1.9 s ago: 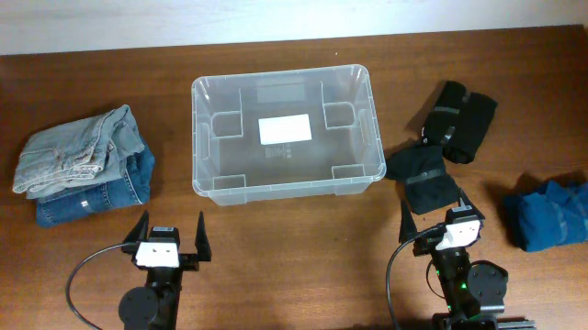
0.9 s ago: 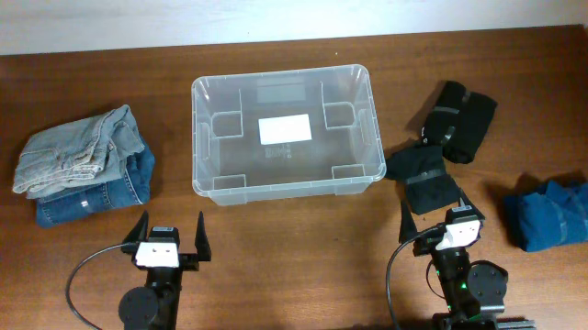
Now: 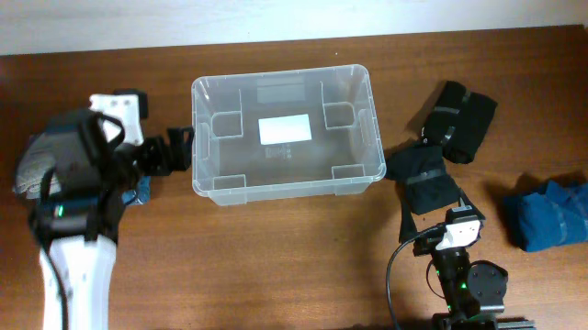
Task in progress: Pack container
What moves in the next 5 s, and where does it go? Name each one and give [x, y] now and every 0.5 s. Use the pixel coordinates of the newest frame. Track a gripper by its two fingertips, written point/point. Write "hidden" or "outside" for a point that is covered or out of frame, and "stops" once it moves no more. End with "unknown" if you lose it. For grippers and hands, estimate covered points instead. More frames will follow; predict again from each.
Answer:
light blue folded jeans: [80, 152] [80, 152] [80, 152] [84, 149] [103, 133] [139, 98] [207, 86] [260, 81] [252, 109] [258, 135] [259, 144]
left gripper: [192, 128]/[190, 165] [94, 142]/[86, 167] [84, 153]/[79, 172] [77, 157]/[75, 171] [87, 132]/[85, 146] [124, 95]/[125, 109] [192, 89]/[196, 100] [248, 88]/[254, 97] [259, 106]/[264, 117] [258, 78]/[277, 80] [224, 99]/[231, 120]

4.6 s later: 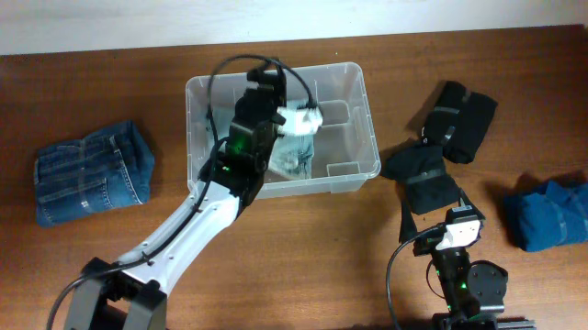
dark blue folded jeans: [94, 173] [94, 173] [94, 173] [94, 173] [94, 173] [92, 167] [86, 108] [175, 54] [225, 74] [252, 108] [261, 132]
left gripper: [257, 70]/[280, 70] [216, 107]/[218, 133] [151, 145]/[155, 167] [89, 176]/[102, 183] [85, 174]/[98, 181] [83, 176]/[94, 182] [78, 124]/[86, 129] [158, 87]/[167, 92] [216, 93]/[224, 98] [250, 109]/[257, 115] [254, 135]/[264, 136]

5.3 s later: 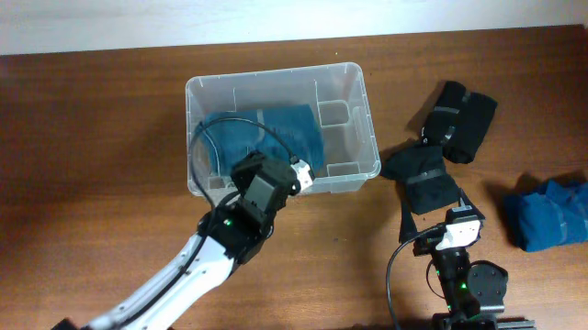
clear plastic bin: [281, 133] [281, 133] [281, 133] [281, 133] [249, 139] [241, 141] stops
dark blue folded jeans: [262, 145] [261, 149] [261, 149] [261, 149] [229, 154] [223, 154] stops
blue taped cloth bundle: [549, 215] [549, 215] [549, 215] [549, 215] [549, 215] [549, 215] [549, 215] [549, 215] [549, 215] [536, 205] [483, 160]
left gripper: [246, 158]/[261, 152] [186, 146]/[190, 171] [187, 144]/[196, 176] [187, 148]/[198, 179] [147, 151]/[160, 177] [171, 139]/[174, 171] [123, 119]/[130, 154] [113, 131]/[126, 163] [119, 137]/[131, 166] stops
right gripper: [402, 201]/[460, 189] [403, 200]/[462, 188] [409, 198]/[469, 182] [451, 215]/[458, 182] [445, 156]/[450, 117] [480, 163]/[487, 124] [520, 172]/[548, 143] [550, 221]/[540, 196] [538, 223]/[531, 203] [531, 203]/[528, 190] [502, 149]/[502, 136]

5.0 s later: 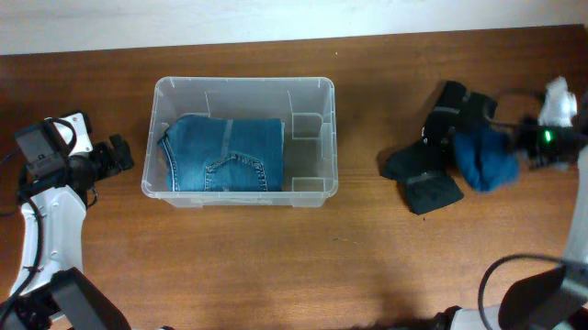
blue taped cloth bundle: [487, 159] [421, 185] [364, 207] [364, 207] [363, 206] [366, 180] [381, 109] [336, 106] [303, 122] [299, 135] [298, 142]
right gripper: [507, 149]/[507, 138] [432, 141]/[425, 115] [370, 137]/[360, 98] [382, 169]/[380, 133] [375, 200]/[365, 178] [373, 172]/[370, 160] [389, 111]/[388, 97] [336, 103]/[335, 90] [305, 109]/[303, 96] [299, 128]/[295, 114] [292, 154]/[284, 137]

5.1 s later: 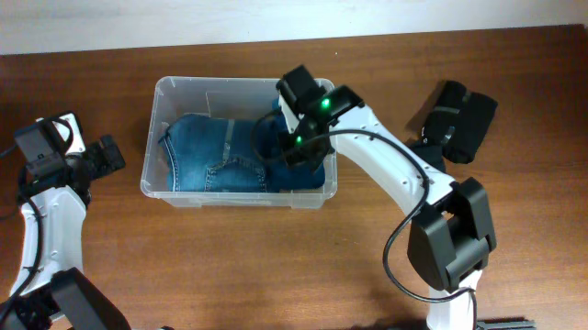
large black taped cloth bundle: [459, 122] [459, 122] [459, 122] [459, 122] [459, 122] [436, 128] [358, 129] [296, 138] stops
right gripper: [290, 161]/[281, 143] [294, 161]/[281, 138] [395, 149]/[384, 117] [451, 141]/[442, 107] [456, 138]/[447, 110] [433, 131]/[428, 118] [354, 130]/[349, 118] [290, 138]/[287, 125] [356, 132]/[385, 134] [417, 130]/[476, 146] [415, 164]/[443, 173]

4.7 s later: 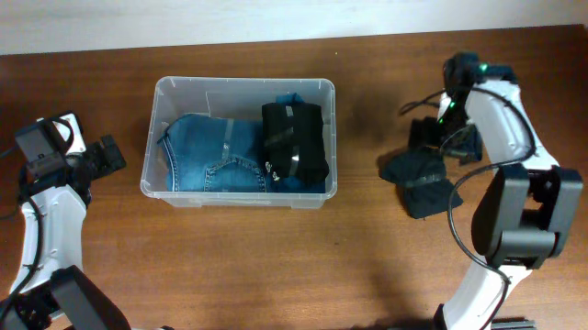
small black taped cloth bundle: [422, 180] [423, 184] [405, 93] [280, 112] [230, 124] [232, 128] [235, 129] stops
left gripper: [111, 136]/[125, 165] [111, 136]/[125, 165] [111, 136]/[125, 165] [111, 136]/[125, 165] [111, 136]/[125, 165] [111, 136]/[125, 165] [105, 136]/[120, 166] [94, 135]/[110, 164] stops
right gripper: [412, 148]/[464, 162] [418, 174]/[429, 180] [406, 82]/[413, 92] [272, 115]/[282, 114] [218, 137]/[230, 131] [212, 154]/[210, 136] [203, 172]/[185, 148] [216, 188]/[190, 160] [264, 158]/[239, 126] [313, 128]/[288, 92] [368, 110]/[365, 106]

